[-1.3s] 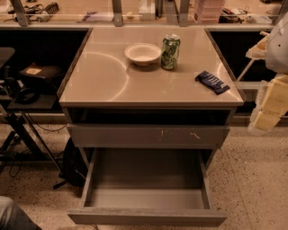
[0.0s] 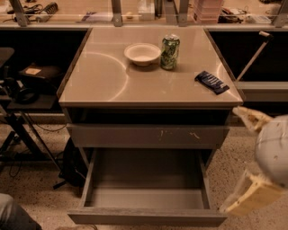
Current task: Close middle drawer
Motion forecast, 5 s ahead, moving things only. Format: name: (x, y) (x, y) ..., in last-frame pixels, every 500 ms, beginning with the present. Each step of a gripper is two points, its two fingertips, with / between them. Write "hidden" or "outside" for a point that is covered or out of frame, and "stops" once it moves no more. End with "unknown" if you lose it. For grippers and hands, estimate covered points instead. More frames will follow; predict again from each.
robot gripper: (234, 110)/(221, 210) (215, 152)/(204, 225) (211, 175)/(200, 228) (212, 189)/(201, 228) (214, 202)/(202, 228) (214, 211)/(201, 228) (210, 217)/(196, 228) (201, 218)/(186, 228) (202, 220)/(184, 228) stops

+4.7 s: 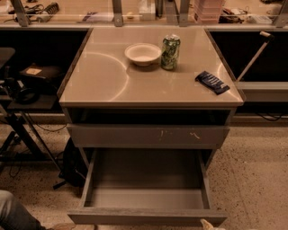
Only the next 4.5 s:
gray wooden drawer: (148, 188) (147, 184) (148, 179) (148, 172) (148, 171) (148, 169) (148, 165) (147, 158) (147, 153) (148, 154)
robot gripper: (202, 220)/(184, 228) (199, 218)/(180, 228) (196, 213)/(176, 228) (184, 203)/(164, 228) (183, 201)/(162, 228) (177, 195)/(156, 228) (172, 189)/(150, 228) (167, 183)/(146, 223) (155, 170)/(134, 209) (139, 153)/(118, 192)

